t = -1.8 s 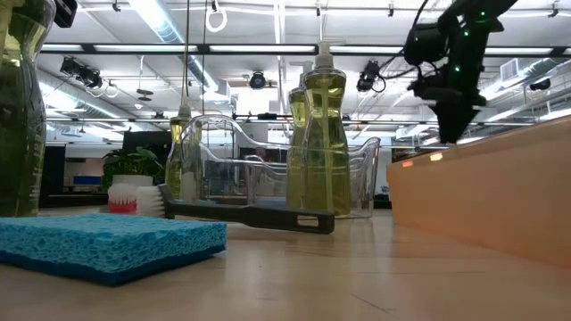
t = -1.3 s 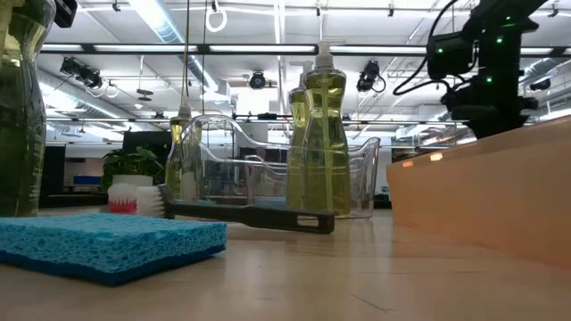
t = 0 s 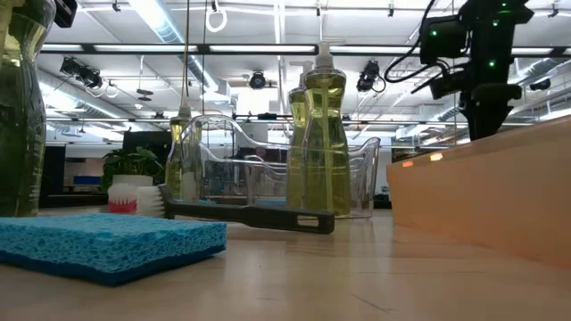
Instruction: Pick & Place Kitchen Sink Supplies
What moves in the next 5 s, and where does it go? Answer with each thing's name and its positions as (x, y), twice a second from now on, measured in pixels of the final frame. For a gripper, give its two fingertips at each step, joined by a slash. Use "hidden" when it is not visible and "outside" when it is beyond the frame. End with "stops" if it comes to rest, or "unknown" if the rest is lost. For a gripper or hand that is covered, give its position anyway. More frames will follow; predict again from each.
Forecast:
robot's right gripper: (480, 149)/(475, 148) (501, 133)/(473, 137) (532, 130)/(495, 136) (554, 156)/(515, 163) (555, 167)/(517, 174) (545, 174)/(509, 182) (543, 183)/(510, 192) (549, 187)/(518, 198) (540, 191)/(511, 203) (539, 196)/(513, 205) (522, 201)/(520, 201)

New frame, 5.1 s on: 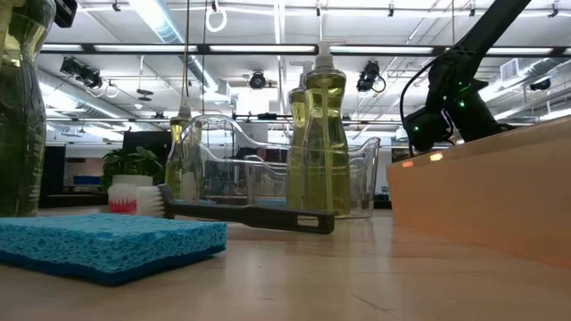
robot's right gripper: (521, 200)/(521, 201) (473, 188)/(473, 188) (455, 181)/(449, 182) (461, 186)/(440, 186) (472, 202)/(452, 200) (459, 201)/(457, 200) (469, 191)/(469, 191) (439, 150)/(439, 150) (427, 158)/(425, 157) (430, 179)/(416, 174) (439, 201)/(423, 196)

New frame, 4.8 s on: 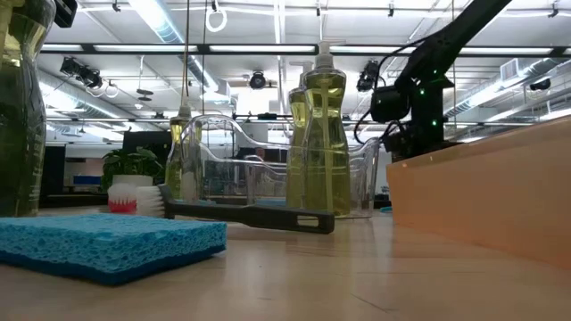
teal dish brush: (418, 209) (418, 209) (418, 209) hidden hidden (426, 109) (439, 90) (467, 55) (518, 68) (566, 98) hidden
robot's right gripper: (437, 193)/(420, 189) (441, 205)/(428, 201) (438, 202)/(436, 201) (446, 195)/(446, 195) (453, 168)/(453, 168) (440, 124)/(439, 124) (441, 95)/(439, 95) (468, 68)/(465, 68) (515, 87)/(510, 87) outside/(563, 113) outside/(545, 119)

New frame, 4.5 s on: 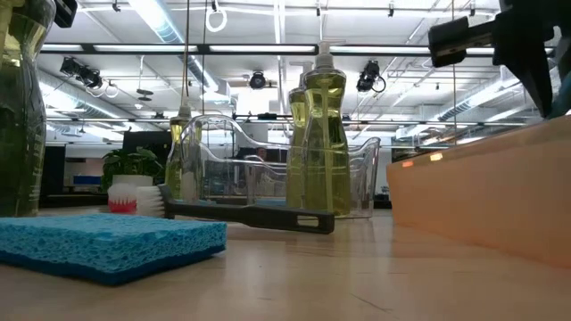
robot's right gripper: outside/(563, 113) outside/(545, 119) (555, 98)/(505, 109) (512, 88)/(484, 98) (479, 103)/(471, 108) (463, 130)/(461, 131) (483, 164)/(480, 163) (494, 193)/(495, 189) (474, 203)/(476, 198) (482, 209)/(483, 203) (477, 210)/(479, 206)

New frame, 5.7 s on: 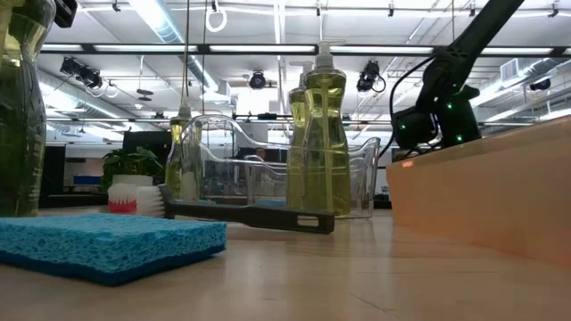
blue sponge: hidden hidden hidden (406, 122) (363, 101) hidden hidden hidden hidden (291, 148) (284, 197)
robot's right gripper: (493, 216)/(495, 214) (489, 213)/(489, 213) (447, 173)/(447, 173) (386, 101)/(386, 101) (334, 67)/(334, 67) (311, 64)/(311, 64) (299, 67)/(299, 67) (294, 82)/(294, 82) (292, 87)/(292, 87) (291, 87)/(294, 89) (292, 91)/(298, 95)

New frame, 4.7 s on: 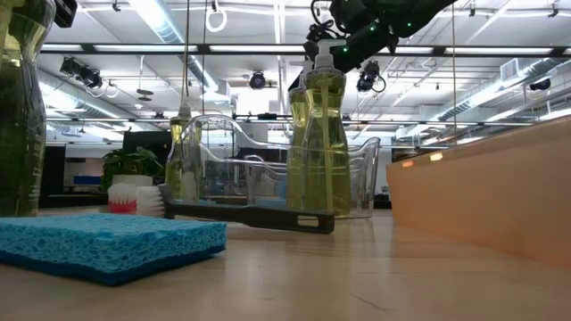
blue sponge: (288, 188) (282, 202) stops
robot's right gripper: (291, 88)/(296, 92) (293, 90)/(299, 94) (293, 56)/(293, 63) (314, 15)/(313, 24) (332, 2)/(330, 13) outside/(331, 1) outside/(339, 9) (376, 12)/(368, 27) (402, 44)/(392, 55) (428, 59)/(415, 70) (448, 65)/(432, 75)

